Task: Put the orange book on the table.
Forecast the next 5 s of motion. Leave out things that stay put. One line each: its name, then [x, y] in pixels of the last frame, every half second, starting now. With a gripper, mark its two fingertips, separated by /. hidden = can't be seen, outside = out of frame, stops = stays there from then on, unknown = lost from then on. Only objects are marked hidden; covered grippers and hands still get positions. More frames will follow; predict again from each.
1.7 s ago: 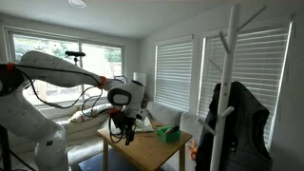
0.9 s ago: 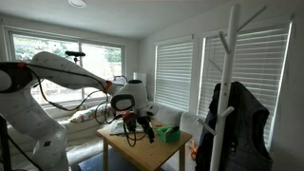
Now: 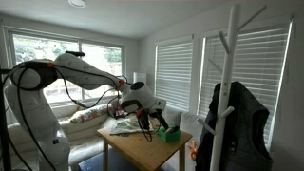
gripper: [168, 128]/[162, 119] [167, 128]/[161, 120] [167, 129]/[158, 122] [181, 142]/[170, 134] [183, 141]/[173, 134] [184, 141]/[174, 133] [183, 135]/[173, 127] [181, 132]/[172, 124] [173, 129]/[165, 120] stops

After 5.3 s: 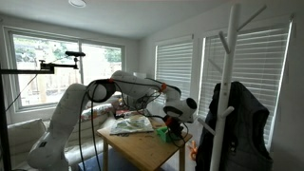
small orange book: [170, 131] [170, 131] [170, 131] [167, 121] [165, 112] [161, 111] [152, 106] [145, 106] [128, 105] [119, 106] [118, 108]
gripper: [175, 132]/[167, 122] [173, 130]/[167, 123] [169, 129]/[168, 127] [174, 124]/[172, 122] [165, 111]/[164, 110] [162, 110]/[160, 109] [151, 104]/[150, 103] [145, 105]/[144, 104] [130, 106]/[130, 104] [122, 108]/[122, 105] [121, 110]/[121, 108]

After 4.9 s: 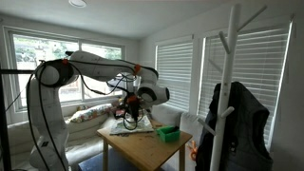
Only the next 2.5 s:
small orange book: [117, 107] [121, 115] [124, 124] [126, 129] [124, 128] [120, 134]
gripper: [121, 109]/[121, 106] [123, 122]/[122, 119] [125, 131]/[124, 128] [130, 130]/[129, 128] [127, 127]/[126, 125] [126, 130]/[123, 124]

